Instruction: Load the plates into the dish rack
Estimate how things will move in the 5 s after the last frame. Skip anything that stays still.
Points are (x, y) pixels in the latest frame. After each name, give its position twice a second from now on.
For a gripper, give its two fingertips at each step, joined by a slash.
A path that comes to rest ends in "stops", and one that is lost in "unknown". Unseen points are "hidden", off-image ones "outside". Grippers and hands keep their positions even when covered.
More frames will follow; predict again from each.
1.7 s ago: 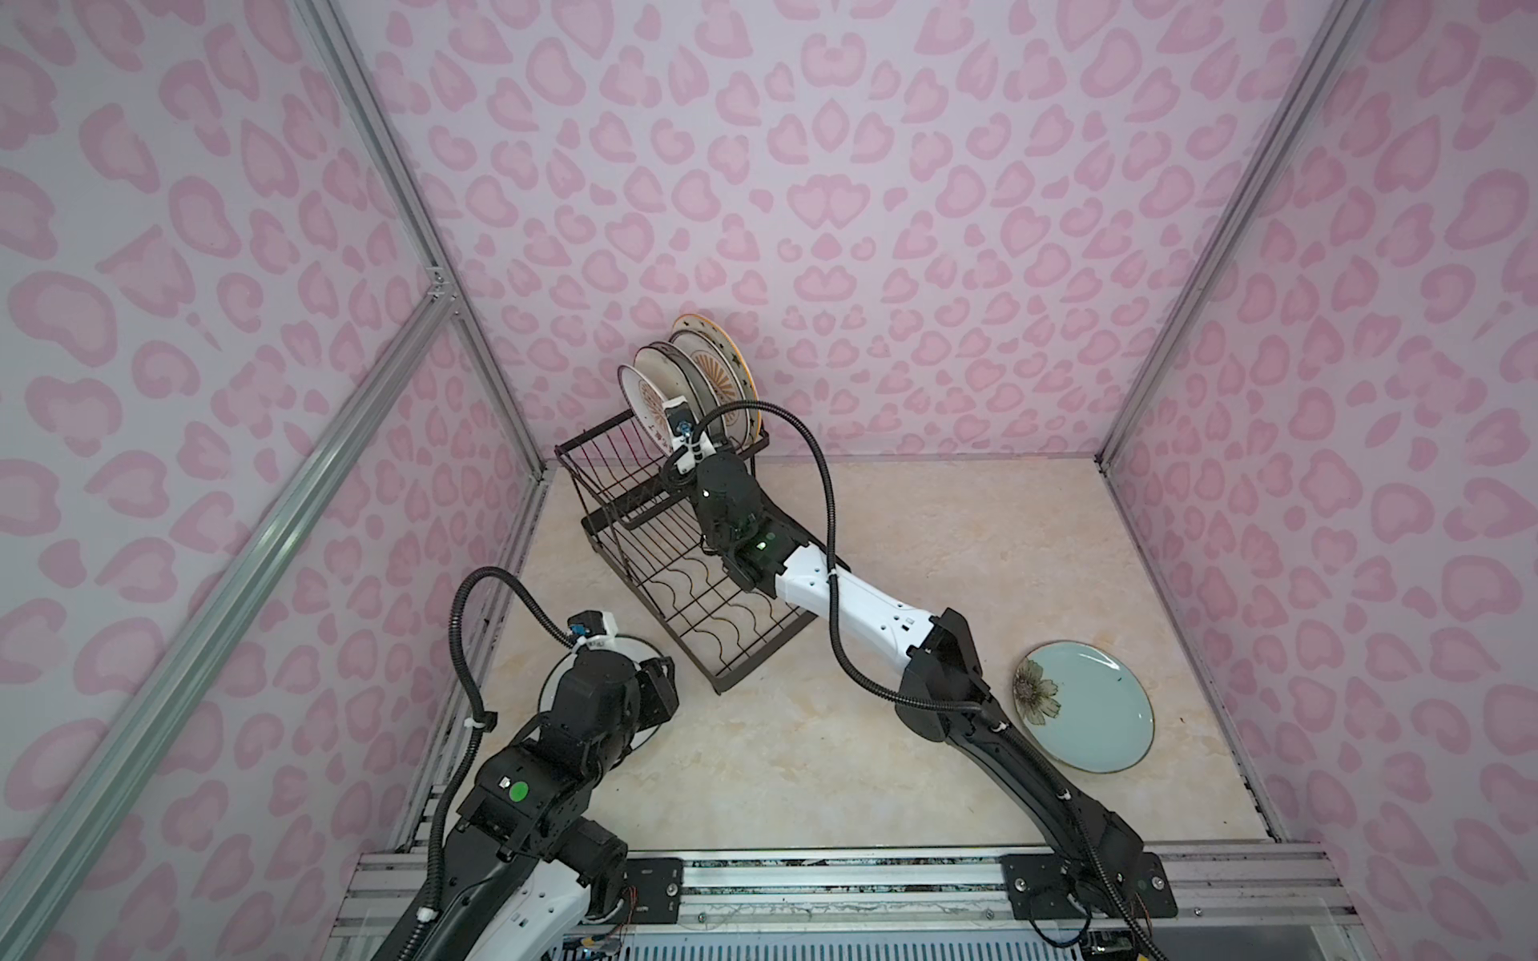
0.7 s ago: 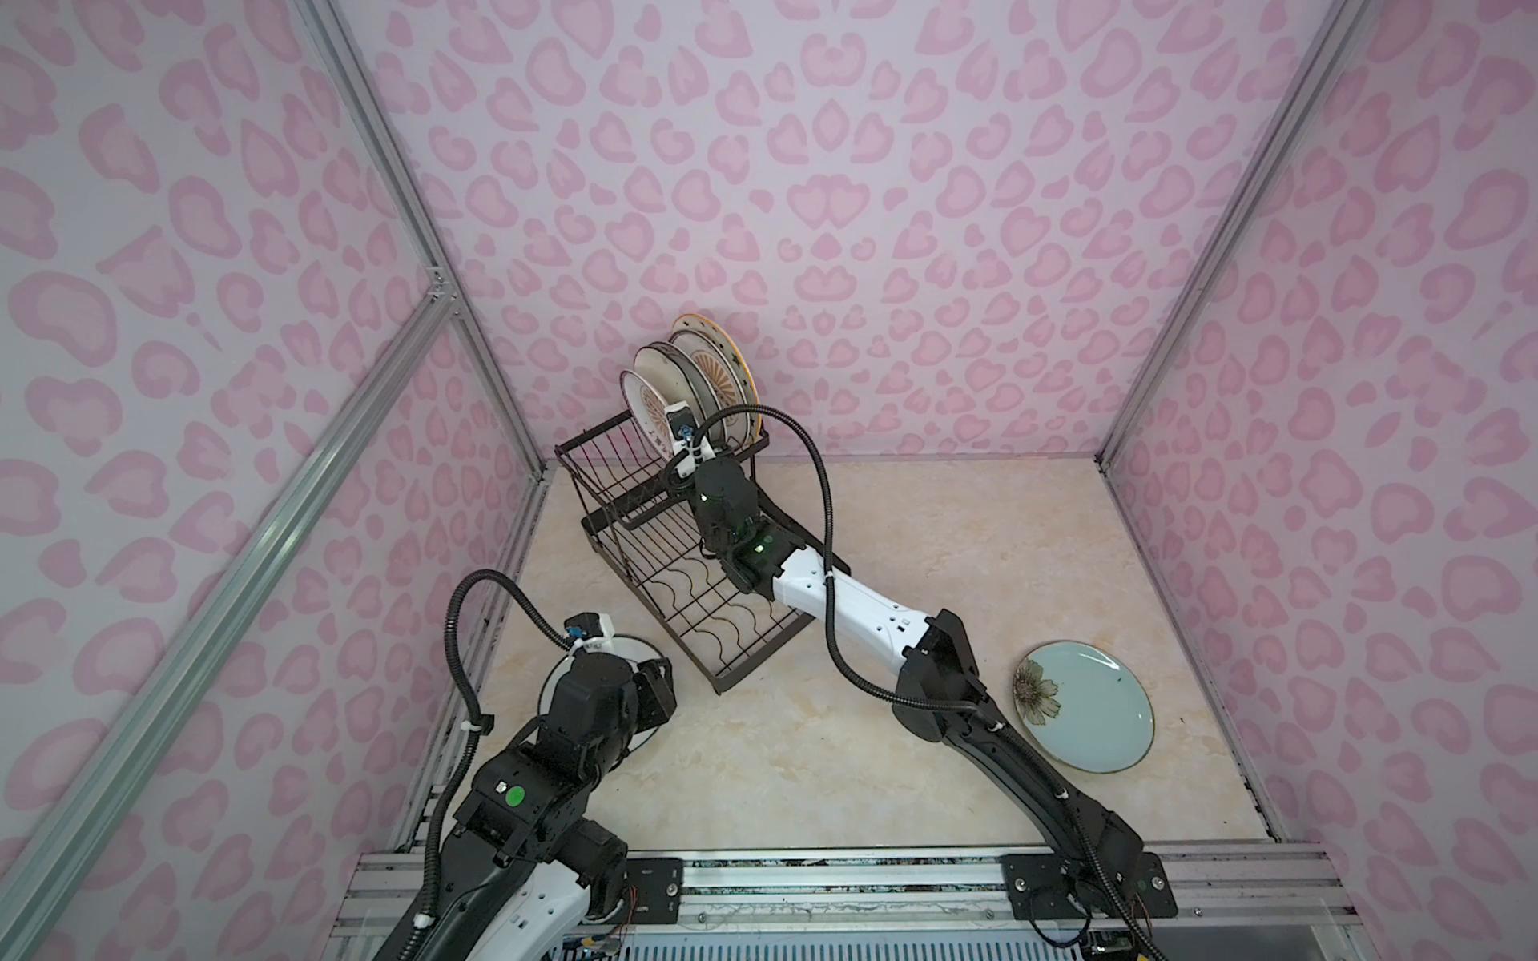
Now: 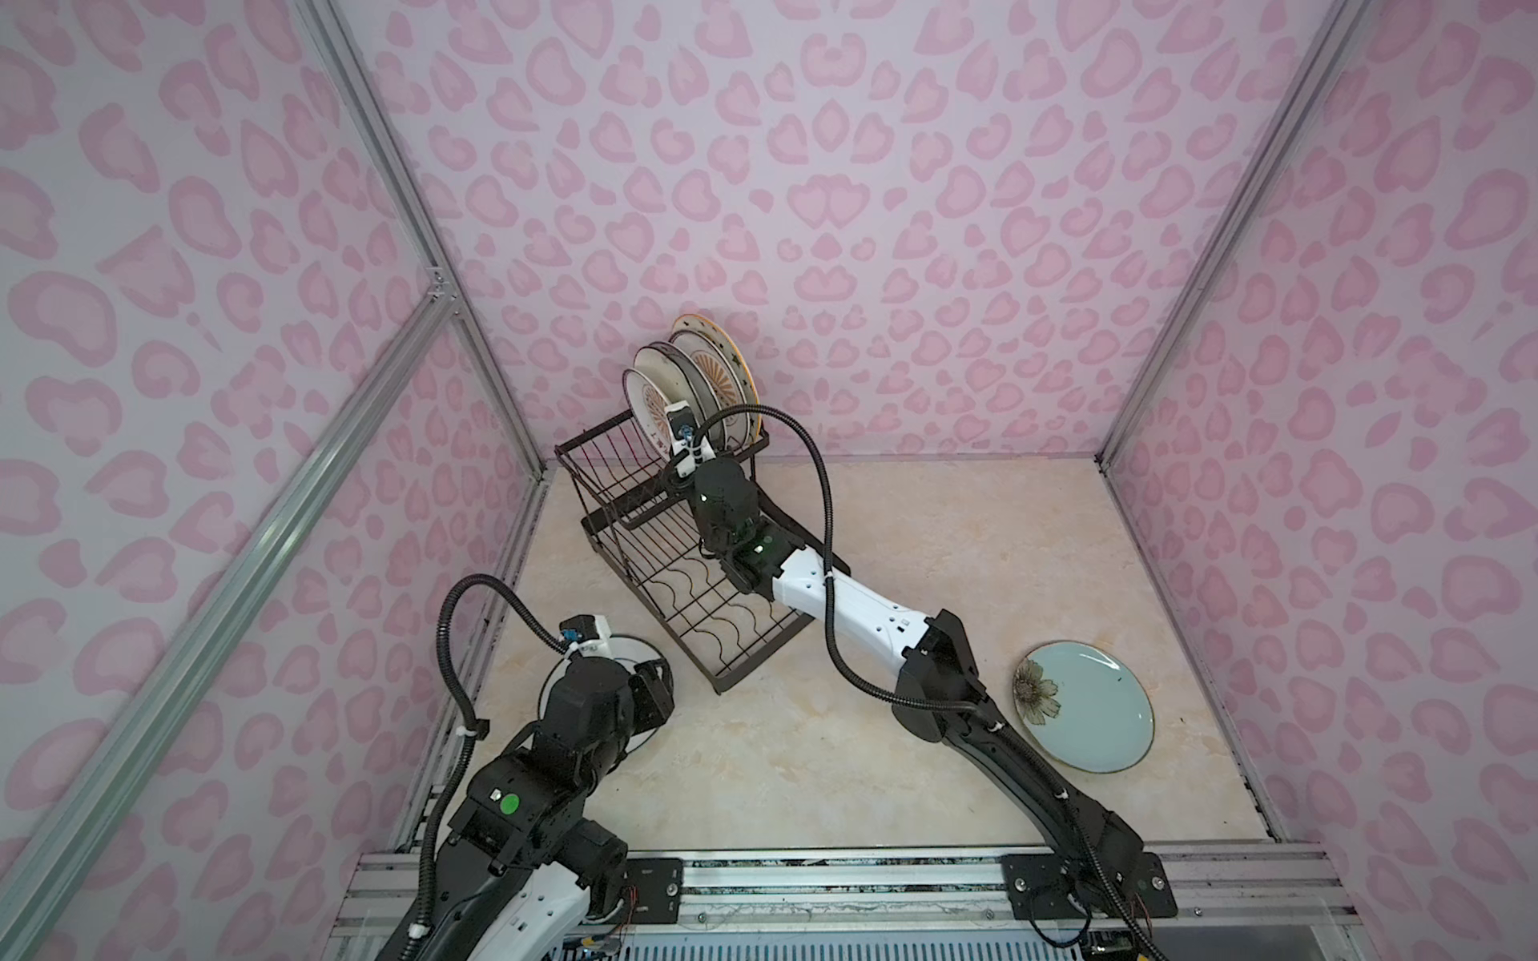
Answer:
robot's left gripper: (633, 675)/(666, 663) (631, 678)/(665, 666) (630, 678)/(663, 665) (630, 675)/(664, 663) (636, 658)/(670, 647) (677, 631)/(708, 624) (707, 625)/(735, 619) (714, 631)/(741, 625) stops
robot's right gripper: (673, 429)/(682, 426) (669, 429)/(684, 425) (667, 424)/(689, 417) (665, 415)/(693, 405) (706, 386)/(743, 372) (836, 454)/(868, 444) (934, 572)/(957, 576) (996, 596)/(1013, 609) (1070, 616)/(1088, 636) (1140, 679)/(1162, 718) (1120, 697)/(1139, 737)

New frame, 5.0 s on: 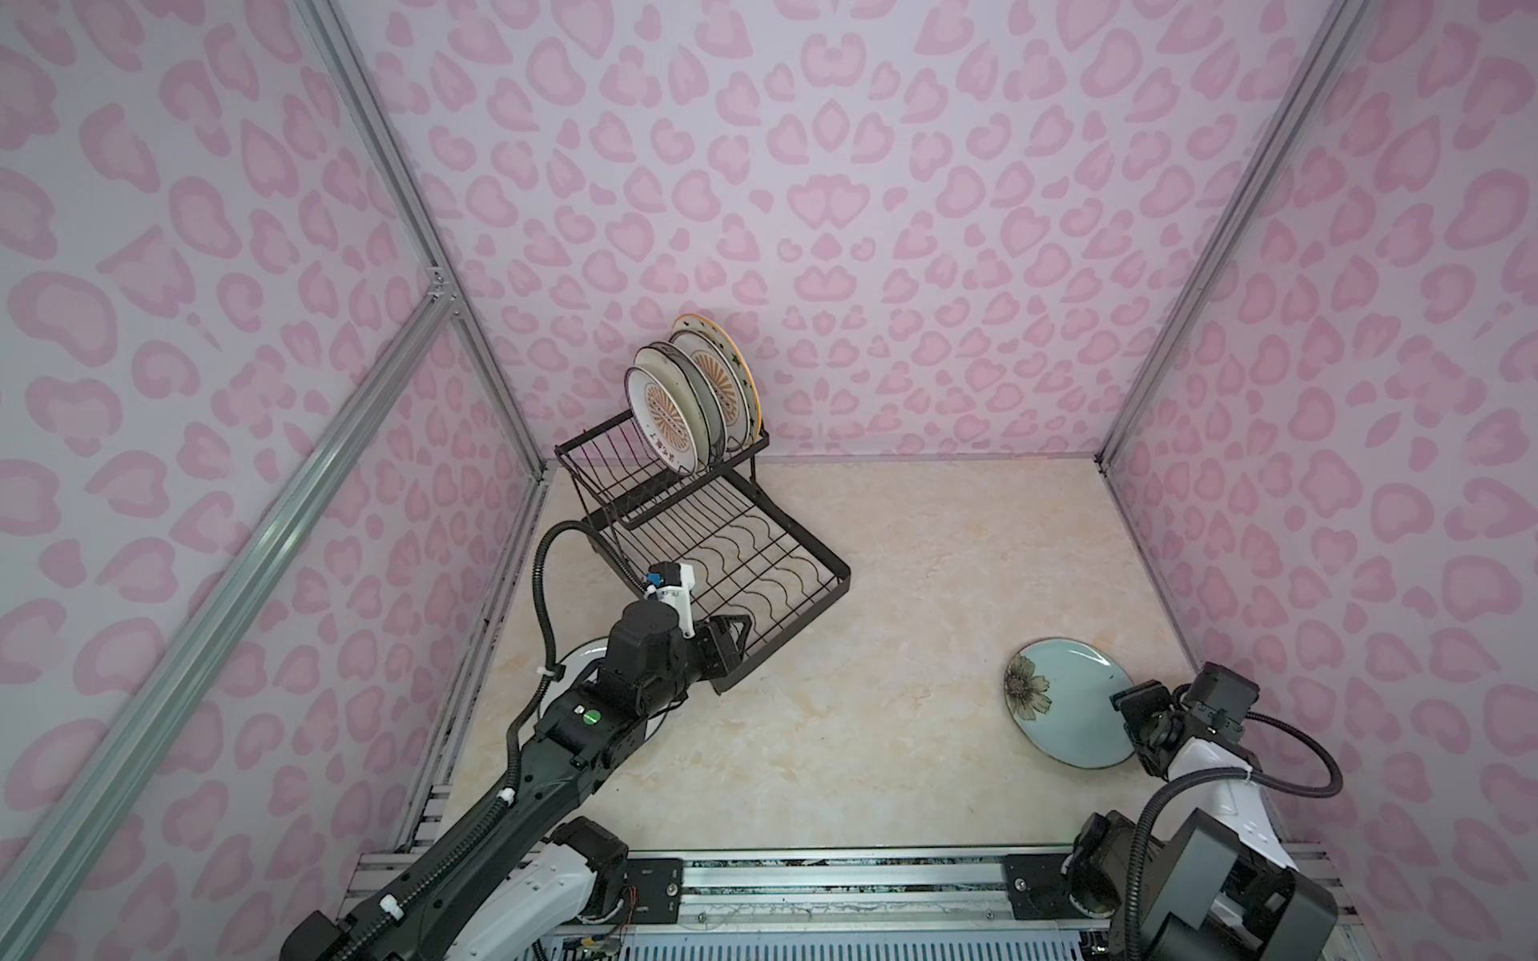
light green flower plate: (1072, 702) (1030, 675) (987, 647) (948, 627) (924, 615) (922, 615) (924, 615) (937, 598) (911, 588) (856, 590) (832, 596)
robot's right gripper: (1120, 697)/(1139, 737) (1075, 674)/(1096, 708) (1012, 650)/(1034, 677) (968, 628)/(983, 645) (962, 626)/(971, 637) (967, 635)/(969, 638) (971, 635)/(971, 635) (987, 614)/(987, 615) (968, 597)/(969, 597) (908, 586)/(908, 586) (877, 588)/(878, 588)

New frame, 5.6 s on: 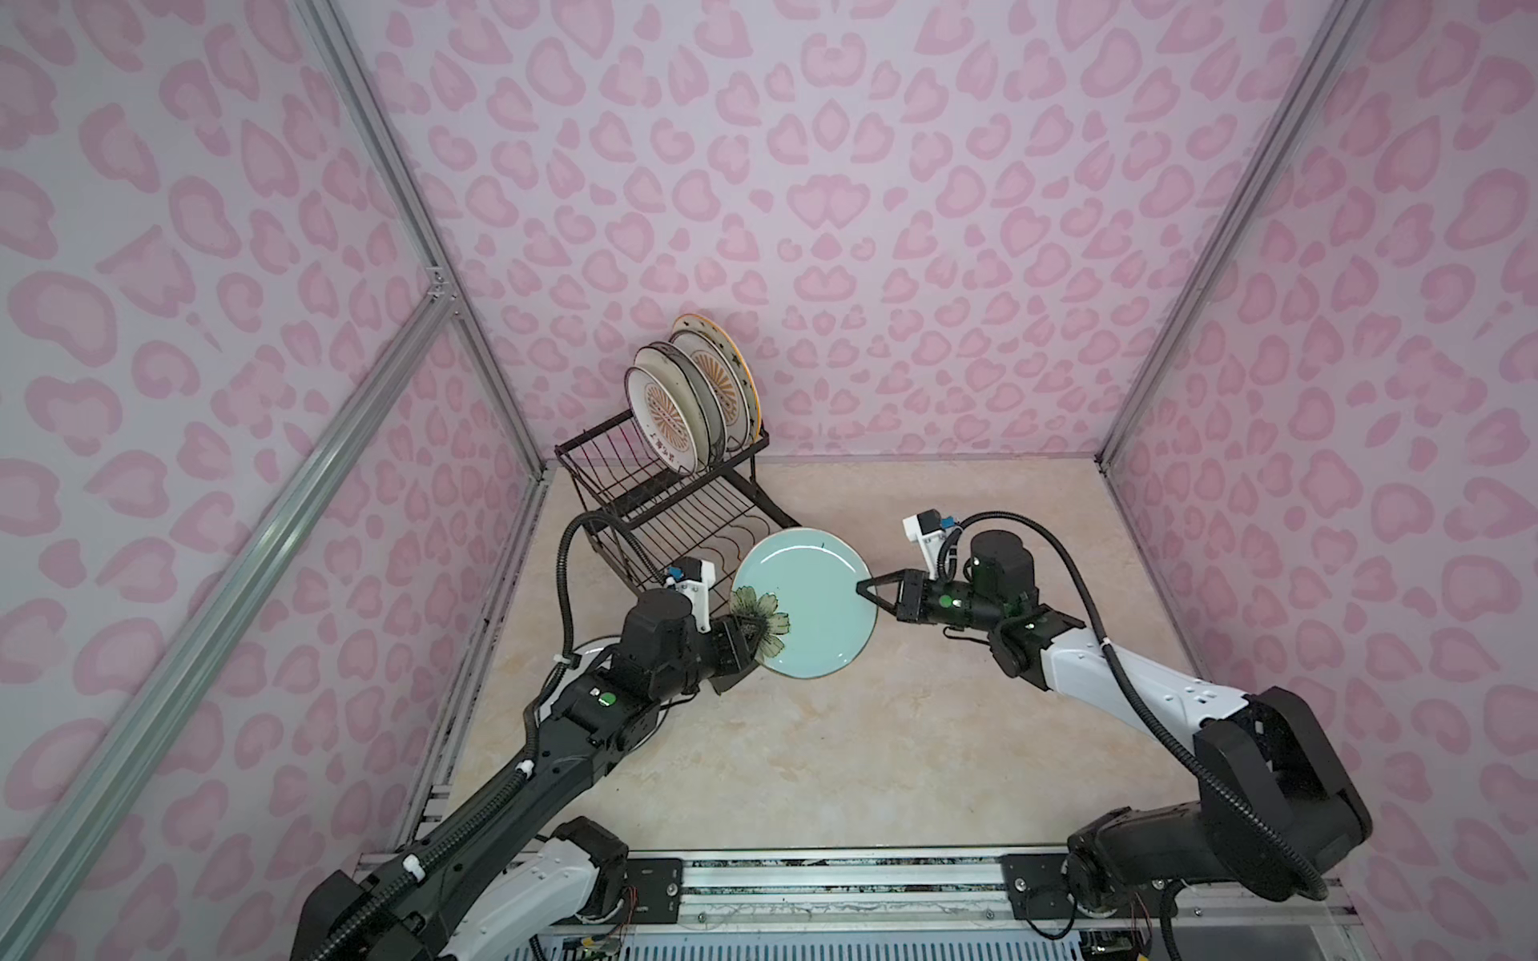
light green flower plate: (803, 603) (800, 605) (795, 603) (788, 598) (782, 595) (774, 589) (771, 593) (786, 581) (783, 502) (741, 443) (681, 417)
robot's left gripper: (748, 628)/(766, 625) (751, 625)/(758, 624) (747, 621)/(753, 619) (741, 612)/(745, 611) (735, 609)/(739, 608) (725, 605)/(729, 603) (718, 613)/(733, 608) (696, 619)/(723, 610) (670, 637)/(700, 628) (649, 644)/(682, 634) (638, 652)/(671, 642)
robot's right gripper: (858, 587)/(858, 587) (851, 591)/(852, 591) (845, 589)/(846, 589) (833, 590)/(838, 592) (816, 592)/(820, 595) (814, 586)/(814, 586) (815, 585)/(815, 586) (829, 572)/(829, 572) (830, 498)/(831, 498) (796, 436)/(798, 436) (725, 410)/(728, 409)

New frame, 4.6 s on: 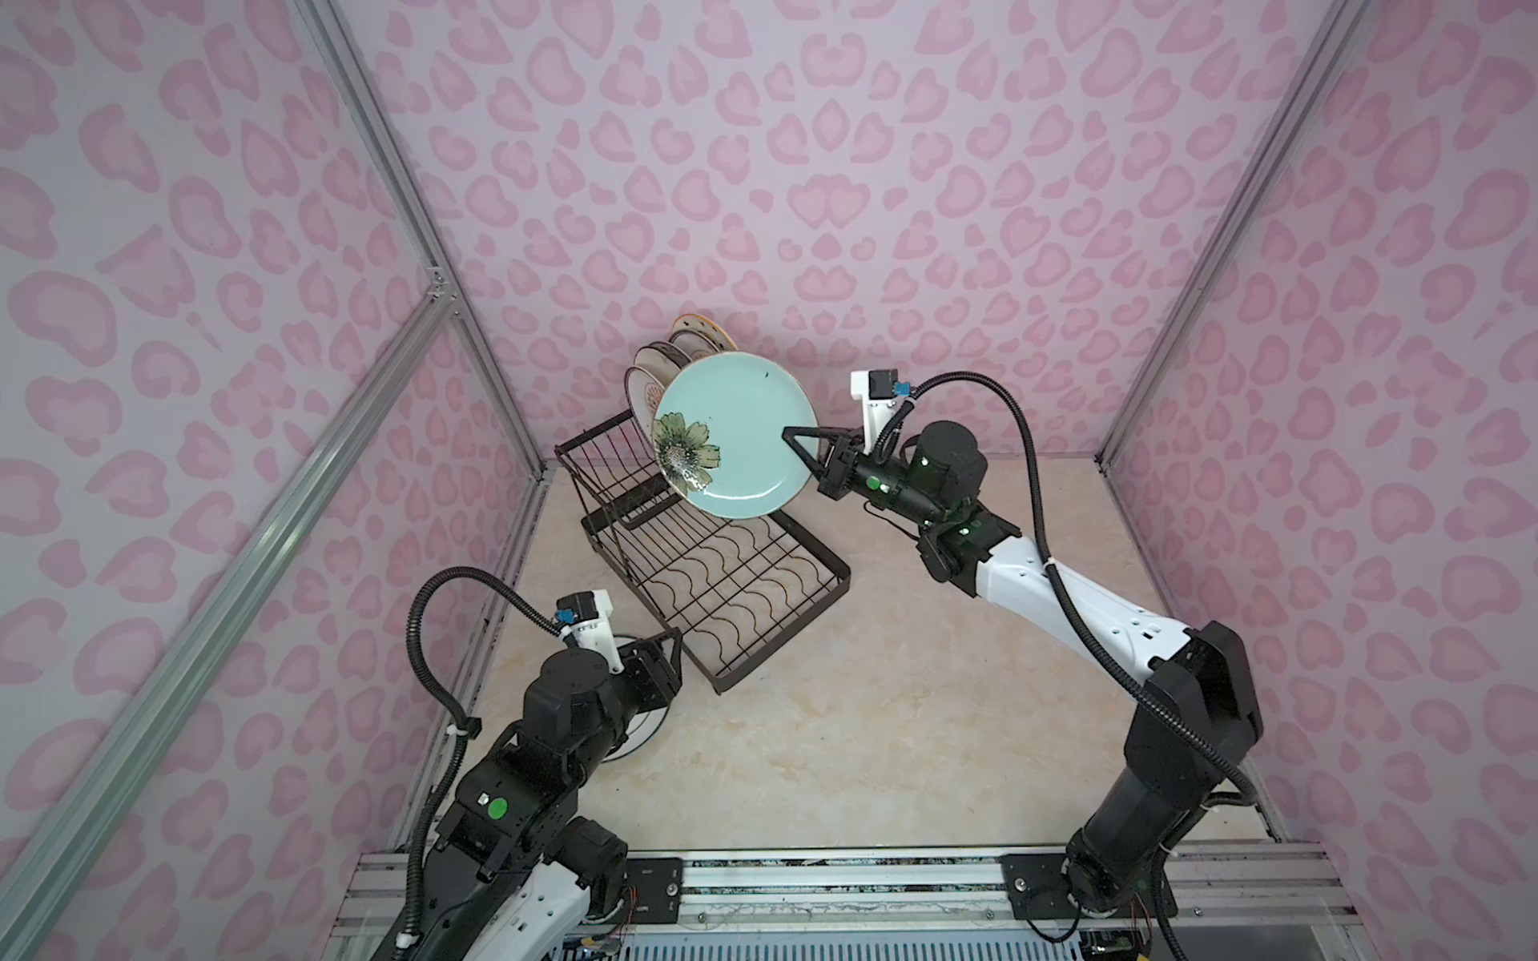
light green flower plate: (735, 435) (678, 416) (654, 414) (631, 418) stops
robot's right gripper: (786, 430)/(787, 430) (721, 409)/(723, 408) (687, 391)/(689, 390) (663, 399)/(665, 398) (672, 389)/(674, 388) (674, 379)/(676, 378) (661, 391)/(663, 390) (666, 386)/(668, 385) (665, 389)/(667, 388) (667, 396)/(669, 395) (666, 402)/(668, 401)

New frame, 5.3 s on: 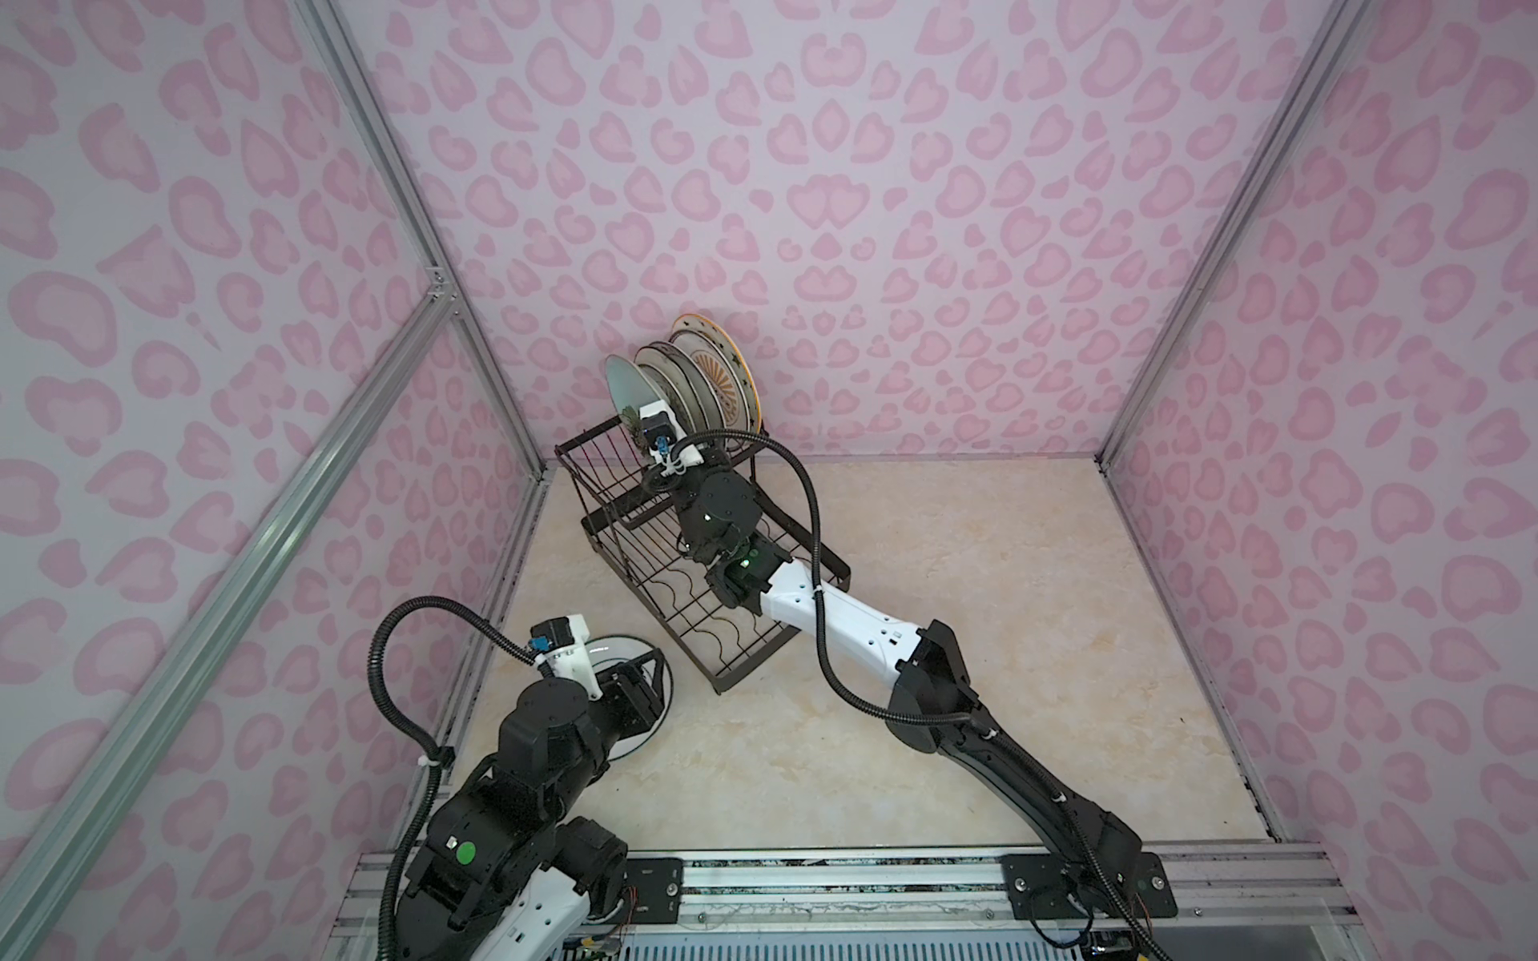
light green flower plate: (637, 411) (637, 411) (634, 413) (634, 413) (634, 413) (633, 418) (632, 420) (632, 418) (632, 418) (632, 417) (672, 435)
robot's right gripper: (664, 403)/(666, 402) (663, 406)/(666, 405) (662, 407)/(664, 406) (663, 407)/(665, 406) (662, 409)/(664, 408) (660, 409)/(663, 408) (653, 412)/(654, 411) (652, 411)/(653, 410) (649, 411)/(651, 411) (649, 411)/(650, 410) (690, 349)/(691, 349)

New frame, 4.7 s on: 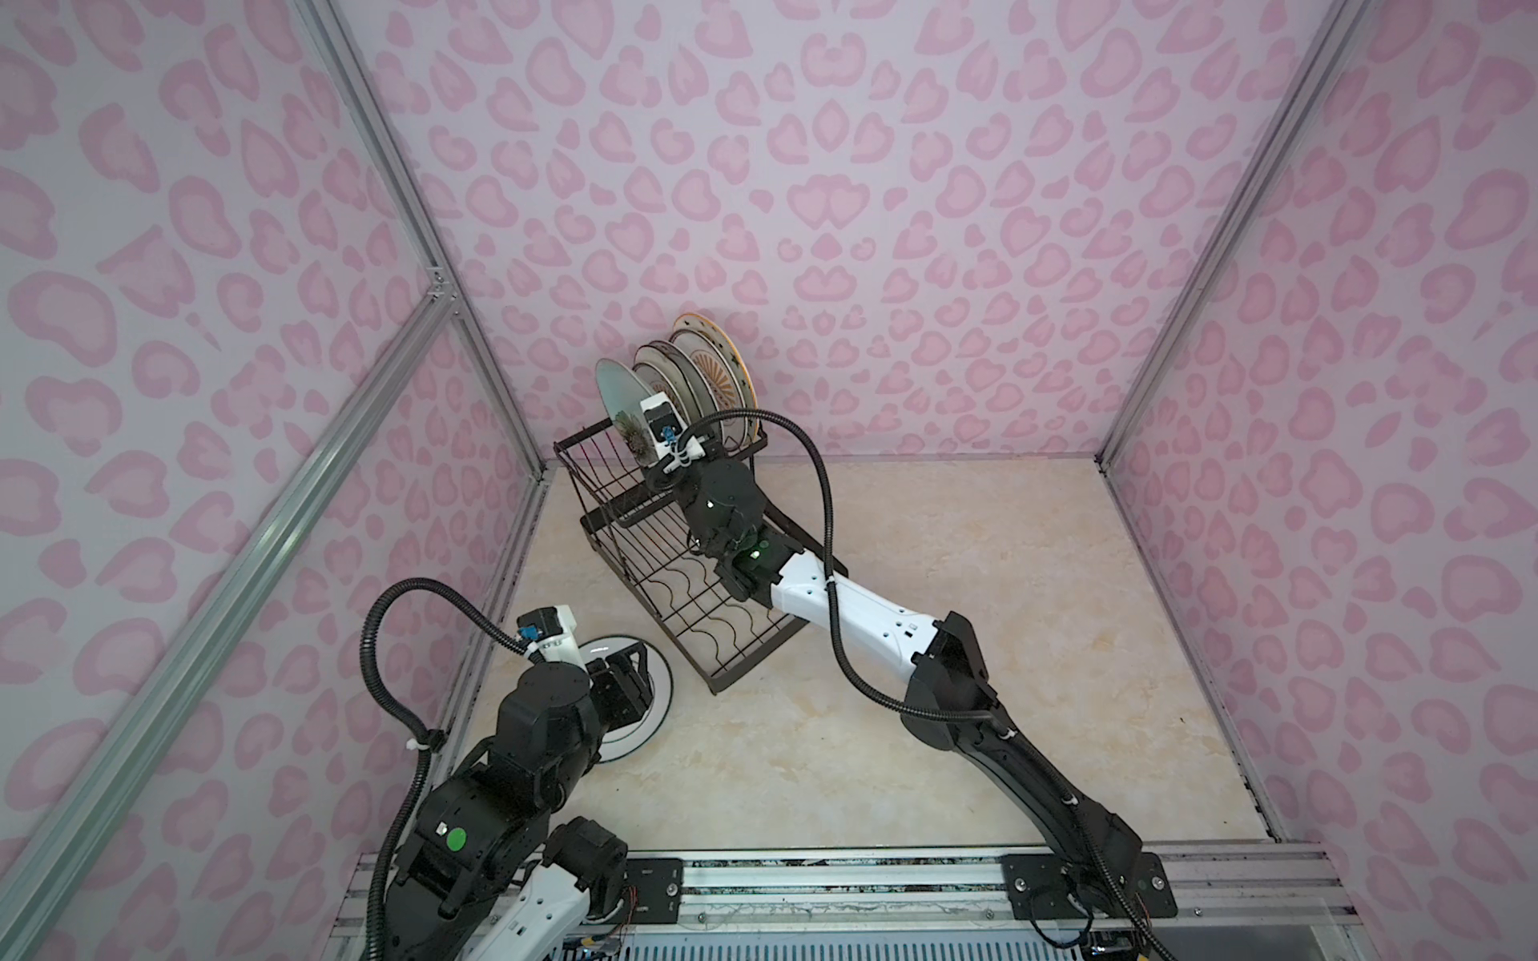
light green flower plate: (632, 416) (686, 454) (691, 514) (707, 524) stops
robot's left gripper: (606, 660)/(643, 646) (603, 656)/(642, 641) (699, 633)/(728, 621) (701, 614)/(729, 600) (693, 616)/(722, 601) (689, 621)/(718, 605) (685, 624)/(714, 608) (676, 624)/(707, 608) (665, 609)/(698, 593) (647, 620)/(682, 604) (641, 617)/(677, 600)
robot's right gripper: (659, 401)/(660, 401) (690, 348)/(691, 348) (802, 445)/(803, 445) (869, 458)/(869, 458) (869, 463)/(870, 463) (872, 475)/(878, 474) (842, 491)/(857, 488) (821, 517)/(841, 511) (816, 530)/(834, 524) (819, 537)/(830, 533) (827, 541)/(828, 541)

